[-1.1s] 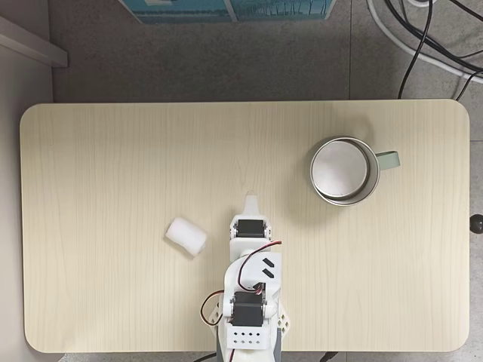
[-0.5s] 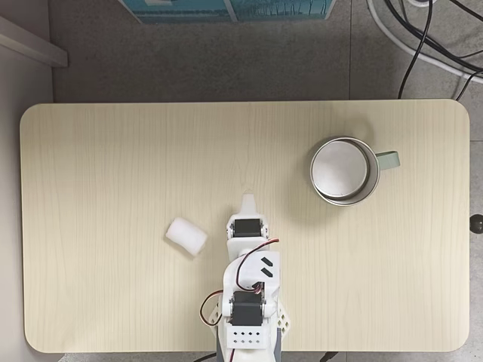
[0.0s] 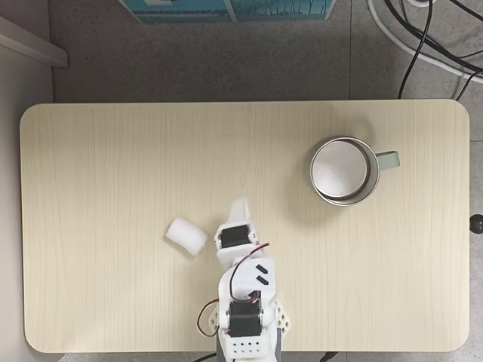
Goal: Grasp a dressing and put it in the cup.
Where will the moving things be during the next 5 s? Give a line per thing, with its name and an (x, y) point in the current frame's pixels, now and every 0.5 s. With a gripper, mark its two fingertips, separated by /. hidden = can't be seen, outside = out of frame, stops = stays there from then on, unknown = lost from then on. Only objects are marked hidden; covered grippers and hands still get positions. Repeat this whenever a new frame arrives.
white gauze dressing roll: (186, 236) (186, 236) (186, 236) hidden hidden hidden hidden hidden (270, 190) (315, 183) (359, 176)
white robot gripper: (236, 201)/(244, 198) (198, 225)/(213, 222) (180, 246)/(201, 232) (175, 246)/(196, 228) (178, 247)/(195, 230) (182, 244)/(195, 229) (194, 230)/(208, 220) (226, 201)/(239, 203) (264, 180)/(274, 191) (312, 173)/(315, 186) (360, 166)/(355, 180)

